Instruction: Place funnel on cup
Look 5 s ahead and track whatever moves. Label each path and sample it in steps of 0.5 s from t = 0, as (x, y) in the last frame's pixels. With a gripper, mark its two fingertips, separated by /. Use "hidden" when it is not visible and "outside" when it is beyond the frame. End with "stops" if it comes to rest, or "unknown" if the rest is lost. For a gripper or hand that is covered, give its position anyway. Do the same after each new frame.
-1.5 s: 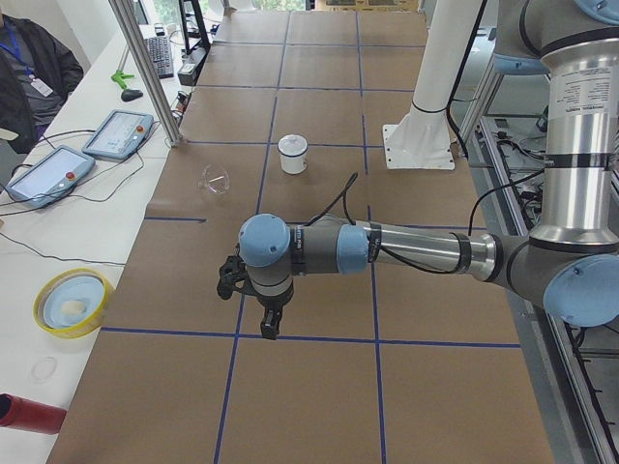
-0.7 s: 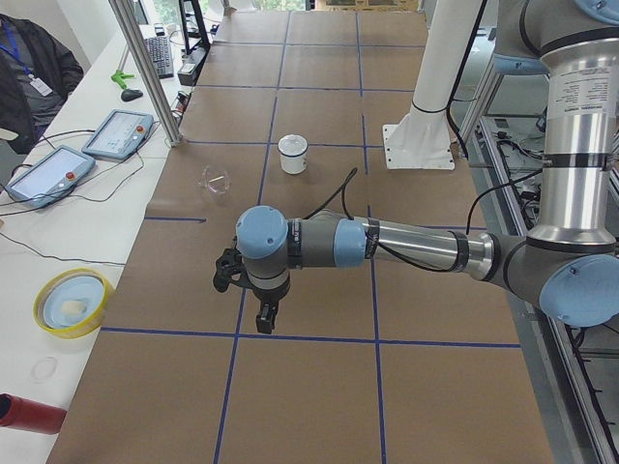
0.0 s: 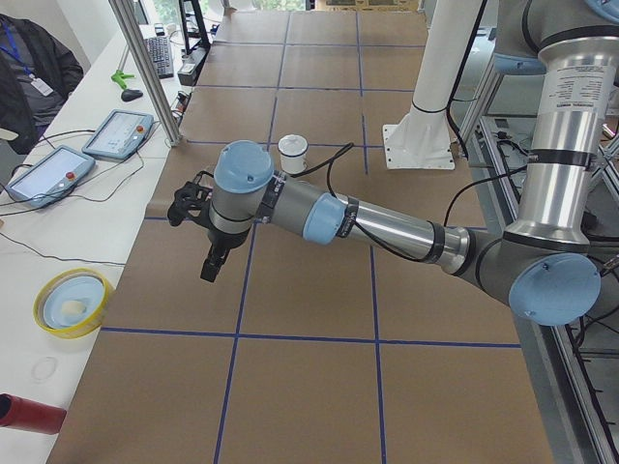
robot's left gripper: (213, 280)/(231, 247) (215, 220)/(229, 191) (242, 168)/(247, 144) (274, 143)/(271, 125) (284, 140)/(280, 124) (292, 143)/(288, 128) (292, 144)/(289, 129) (293, 145)/(290, 130) stops

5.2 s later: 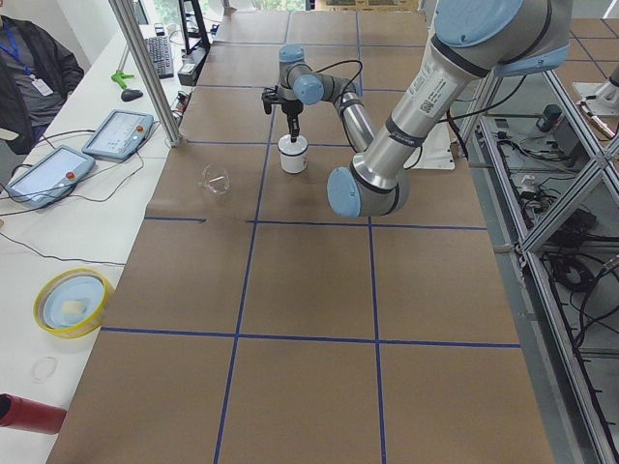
white round lid: (292, 143) (296, 142) (301, 141) (314, 160) (322, 173) (327, 180) stops
robot's left gripper: (294, 144)/(292, 136) (295, 138)/(294, 132) (301, 138)/(300, 131) (313, 159)/(313, 152) (328, 174)/(327, 167) (329, 179)/(329, 173) (329, 180)/(329, 174) (328, 176)/(327, 159) (292, 149)/(287, 128) (263, 142)/(251, 119) (240, 166)/(224, 148)

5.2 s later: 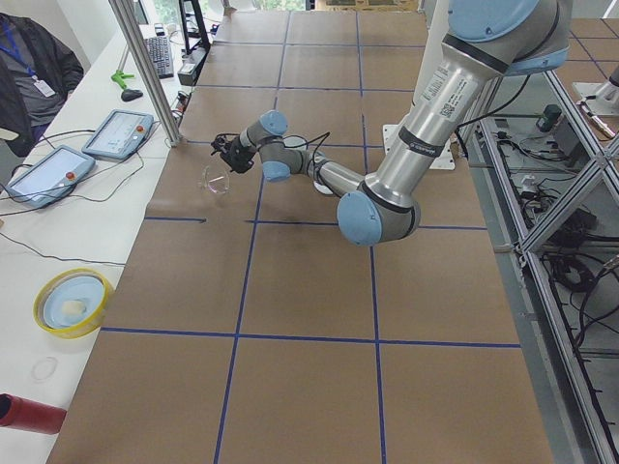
clear glass funnel: (215, 180) (215, 179) (215, 176) (215, 173) (220, 166) (245, 143) (270, 121) (284, 130) (292, 138) stops
robot's left gripper: (231, 171)/(214, 154) (218, 177)/(202, 164) (211, 178)/(198, 168) (207, 174)/(202, 169) (205, 151)/(205, 150) (226, 115)/(226, 114) (262, 109)/(262, 109) (283, 124)/(283, 124) (287, 131)/(287, 130) stops

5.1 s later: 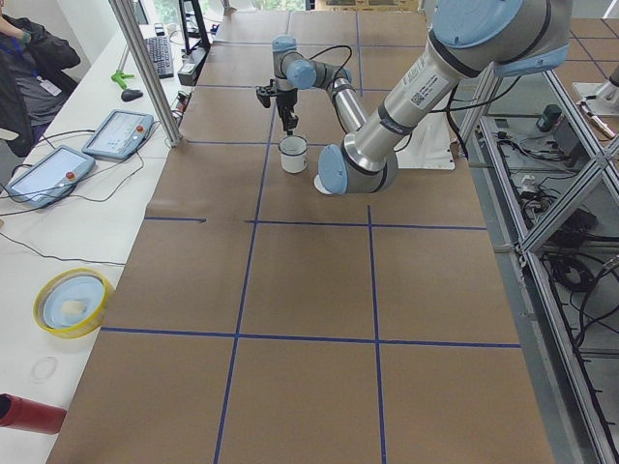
robot's left gripper: (289, 135)/(288, 134) (293, 133)/(286, 122) (285, 134)/(283, 116) (241, 189)/(252, 170) (231, 310)/(251, 281) (267, 370)/(280, 333) (273, 359)/(279, 321) (274, 356)/(277, 317) stops

